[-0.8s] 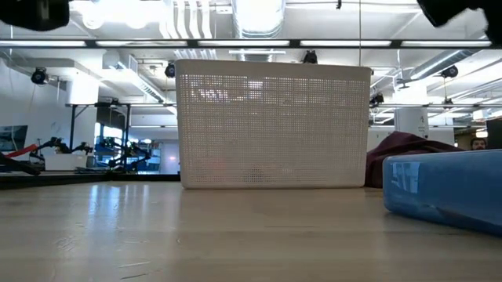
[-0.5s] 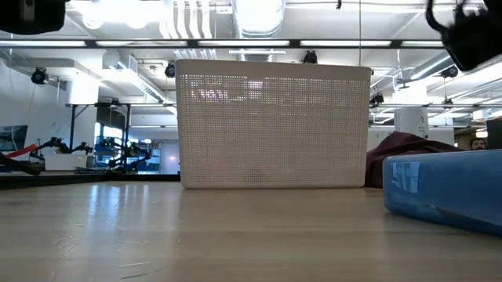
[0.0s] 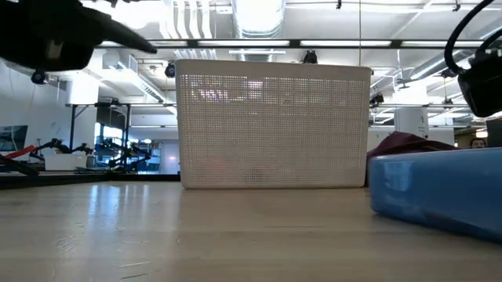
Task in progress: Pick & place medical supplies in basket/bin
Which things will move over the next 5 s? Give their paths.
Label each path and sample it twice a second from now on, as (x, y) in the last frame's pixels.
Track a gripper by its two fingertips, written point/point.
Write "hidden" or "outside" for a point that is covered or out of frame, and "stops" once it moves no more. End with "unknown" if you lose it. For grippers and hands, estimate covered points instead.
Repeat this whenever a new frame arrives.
blue plastic first aid case: (452, 194) (439, 197) (431, 201) (424, 205) (424, 205) (422, 196) (417, 174) (413, 152) (400, 95) (364, 35) (265, 19)
robot's left gripper: (154, 39)/outside (160, 141)/(207, 78) (263, 179)/(305, 111) (295, 178)/(344, 112) (289, 185)/(338, 126) (300, 186)/(351, 122) (293, 194)/(345, 131) (301, 187)/(354, 118) (300, 153)/(347, 88) (163, 14)/outside outside
robot's right gripper: outside outside outside (342, 71)/(359, 122) outside outside (440, 48)/(490, 143) (355, 55)/(396, 131) (390, 80)/(414, 131) outside/(351, 30) outside/(271, 14)

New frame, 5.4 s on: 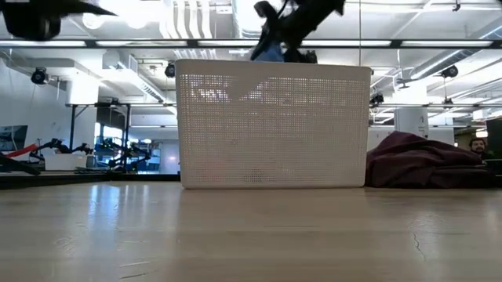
robot's left gripper: (122, 6)/outside (136, 38)/(134, 1) (136, 46)/(134, 10) outside outside (112, 8)/outside (127, 50)/(114, 23) (134, 78)/(124, 55) (136, 102)/(128, 85) (135, 117)/(128, 102) (135, 120)/(128, 106)
robot's right gripper: (251, 56)/(260, 68) (245, 74)/(263, 89) (284, 40)/(300, 52) outside outside (422, 3)/(400, 41) (402, 88)/(400, 107) (401, 71)/(399, 93) (401, 51)/(399, 76) (403, 36)/(399, 63) (403, 36)/(399, 63)

